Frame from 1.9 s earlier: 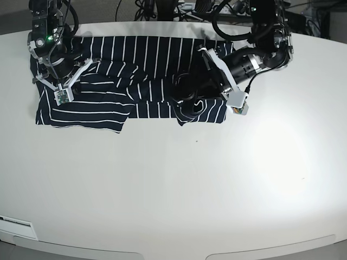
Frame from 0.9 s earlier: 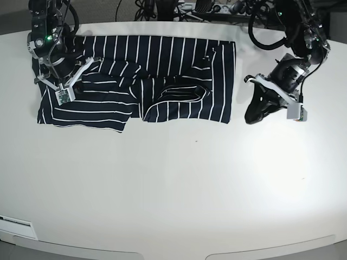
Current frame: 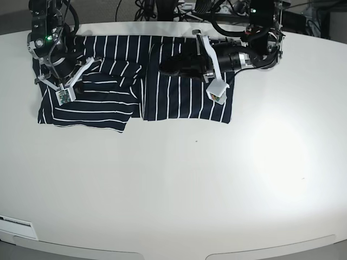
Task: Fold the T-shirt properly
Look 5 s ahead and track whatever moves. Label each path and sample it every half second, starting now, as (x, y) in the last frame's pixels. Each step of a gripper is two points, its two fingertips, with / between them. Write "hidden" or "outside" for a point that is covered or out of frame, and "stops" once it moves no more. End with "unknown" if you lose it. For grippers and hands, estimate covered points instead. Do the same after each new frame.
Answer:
navy striped T-shirt: (132, 81) (133, 81) (139, 83) (145, 85) (149, 87) (144, 89) (125, 96) (109, 104) (95, 108) (96, 111) (117, 110)
robot's left gripper: (161, 72)/(161, 71) (192, 92)/(191, 92) (183, 87)/(182, 87) (205, 90)/(204, 90) (205, 90)/(204, 90) (204, 90)/(204, 90) (215, 100)/(206, 93) (231, 106)/(220, 99) (231, 106)/(221, 99) (230, 103)/(219, 97) (228, 103)/(218, 96)
robot's right gripper: (89, 84)/(88, 84) (88, 86)/(87, 87) (94, 94)/(82, 98) (53, 106)/(38, 106) (75, 88)/(65, 86) (97, 80)/(91, 81) (64, 94)/(62, 95) (42, 114)/(39, 115) (30, 131)/(27, 132) (39, 139)/(36, 140) (99, 128)/(96, 129)

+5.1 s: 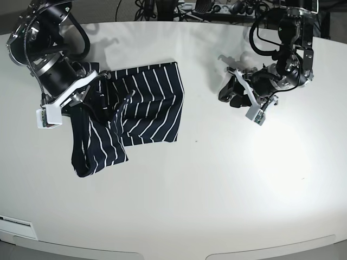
navy striped T-shirt: (121, 110) (131, 107) (145, 102) (161, 97) (168, 95) (168, 95) (168, 97) (168, 100) (169, 104) (169, 109) (176, 110)
robot's left gripper: (228, 103)/(218, 96) (228, 103)/(218, 96) (228, 103)/(218, 96) (246, 104)/(238, 98) (236, 102)/(236, 101) (184, 69)/(184, 69) (203, 79)/(203, 79) (195, 79)/(194, 79) (193, 79)/(193, 78) (200, 97)/(199, 97) (214, 135)/(214, 135)
robot's right gripper: (105, 128)/(102, 129) (152, 124)/(149, 126) (201, 99)/(192, 106) (240, 107)/(227, 130) (162, 154)/(161, 155) (131, 158)/(130, 159) (116, 134)/(115, 134) (127, 159)/(126, 159) (148, 159)/(148, 159) (132, 130)/(131, 131) (132, 95)/(131, 96)

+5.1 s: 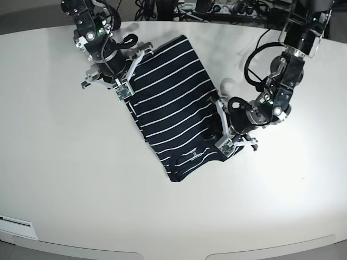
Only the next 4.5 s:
navy striped T-shirt: (178, 110) (189, 115) (192, 113) stops
robot's left gripper: (205, 138)/(205, 138) (185, 143)/(185, 142) (194, 147)/(194, 147) (238, 141)/(238, 140) (228, 80)/(228, 79) (218, 32)/(218, 31) outside outside outside outside
robot's right gripper: (138, 89)/(137, 89) (166, 77)/(166, 78) (162, 106)/(161, 106) (157, 120)/(156, 120) (161, 84)/(161, 85) (102, 60)/(101, 61) (87, 8)/(87, 9) outside outside outside

